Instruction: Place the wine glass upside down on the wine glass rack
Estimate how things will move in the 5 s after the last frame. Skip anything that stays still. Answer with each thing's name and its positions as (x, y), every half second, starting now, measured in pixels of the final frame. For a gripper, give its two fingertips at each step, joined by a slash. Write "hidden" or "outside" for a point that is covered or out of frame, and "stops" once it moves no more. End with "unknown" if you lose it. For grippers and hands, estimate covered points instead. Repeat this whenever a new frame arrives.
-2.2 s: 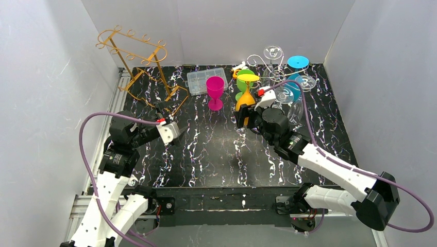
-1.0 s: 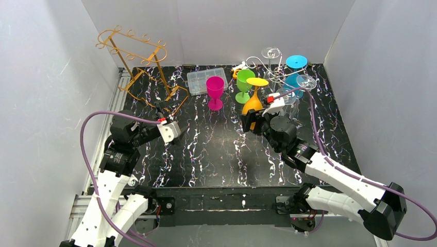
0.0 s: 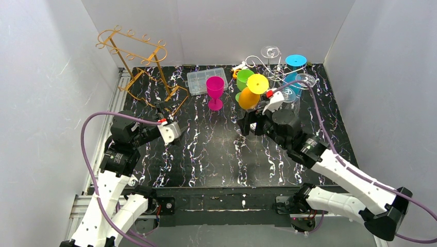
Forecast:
orange wine glass: (252, 93) (252, 95) (253, 96) (250, 99) (252, 98) (252, 98) (252, 97) (251, 94) (251, 84) (251, 80) (251, 77)
silver wire glass rack: (270, 93) (270, 93) (270, 93) (270, 93) (270, 93) (270, 93) (270, 93) (271, 91) (272, 83) (273, 81) (273, 79)
clear round wine glass: (278, 108) (277, 108) (277, 109) (277, 109) (277, 108) (277, 108) (277, 108) (276, 105) (273, 96) (271, 93) (270, 92)
robot's left gripper: (181, 101)/(189, 124) (183, 105)/(190, 128) (212, 131)/(208, 152) (235, 154)/(232, 158) (251, 145)/(251, 145) (259, 139)/(259, 139) (265, 136)/(265, 136) (265, 133)/(265, 133) (269, 125)/(269, 125) (271, 122)/(271, 122) (248, 117)/(241, 128)
robot's right gripper: (238, 120)/(257, 114) (233, 107)/(253, 99) (253, 84)/(264, 82) (279, 74)/(286, 74) (278, 72)/(282, 72) (276, 77)/(279, 77) (276, 78)/(279, 78) (276, 75)/(279, 75) (277, 67)/(279, 67) (276, 63)/(279, 63) (273, 63)/(282, 63)

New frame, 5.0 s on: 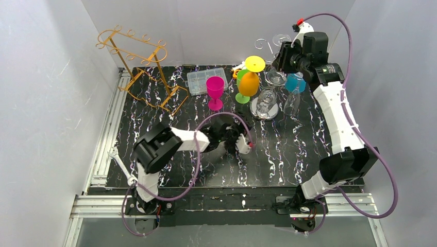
gold wire glass rack: (143, 71) (143, 71) (143, 71) (143, 71) (143, 71) (150, 80) (154, 84) stops
robot's left gripper: (249, 116)/(242, 127) (221, 98)/(222, 119) (128, 34)/(152, 48) (136, 47)/(153, 55) (150, 53)/(159, 55) (167, 57)/(169, 57) (173, 63)/(187, 66) (151, 52)/(173, 57) (84, 66)/(108, 64) (84, 66)/(104, 63) (95, 62)/(112, 59)
robot's right gripper: (273, 63)/(282, 63) (273, 48)/(294, 50) (223, 49)/(245, 45) (202, 88)/(224, 80) (209, 93)/(230, 86) (212, 95)/(234, 88) (214, 97)/(235, 91) (213, 104)/(234, 97) (206, 100)/(225, 91) (205, 96)/(223, 88) (187, 98)/(201, 92)

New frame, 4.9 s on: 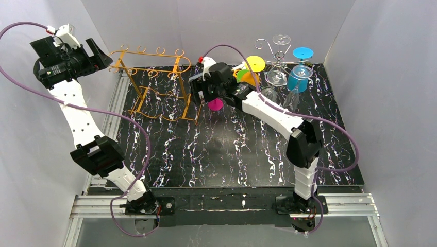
pink wine glass: (215, 92) (215, 92) (215, 92) (215, 92) (216, 93) (217, 94) (217, 94) (217, 94) (217, 95) (213, 106) (207, 119)
robot's left gripper: (94, 63)/(111, 59) (100, 67)/(115, 63) (104, 66)/(115, 65) (106, 66)/(115, 65) (109, 68)/(118, 68) (108, 67)/(119, 65) (98, 57)/(112, 56) (89, 70)/(105, 68) (85, 70)/(101, 69) (104, 78)/(118, 78) (112, 78)/(124, 79)
robot's right gripper: (191, 98)/(206, 91) (180, 97)/(191, 94) (175, 85)/(186, 83) (176, 80)/(186, 79) (179, 81)/(194, 79) (191, 82)/(208, 79) (203, 87)/(218, 81) (202, 93)/(216, 87) (204, 96)/(211, 93) (202, 106)/(203, 105) (200, 114)/(202, 113)

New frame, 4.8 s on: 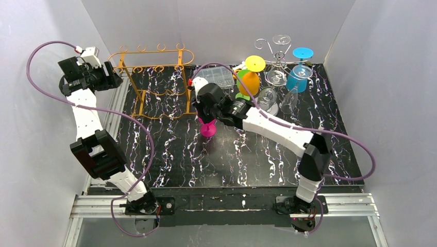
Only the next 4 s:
pink wine glass: (207, 119) (207, 119) (208, 120) (209, 123) (209, 118) (191, 81) (176, 87) (172, 102) (167, 117)
gold wire glass rack: (156, 81) (159, 88) stops
robot's left gripper: (110, 79)/(122, 79) (107, 87)/(127, 89) (105, 105)/(125, 105) (88, 105)/(109, 101) (97, 90)/(114, 87) (145, 92)/(159, 101) (155, 94)/(161, 99) (146, 89)/(146, 89) (147, 93)/(147, 93)
robot's right gripper: (199, 115)/(201, 114) (198, 116)/(200, 115) (195, 118)/(205, 110) (198, 123)/(203, 117) (203, 118)/(204, 117) (196, 83)/(197, 82) (180, 91)/(181, 90) (178, 115)/(193, 100) (173, 125)/(185, 110)

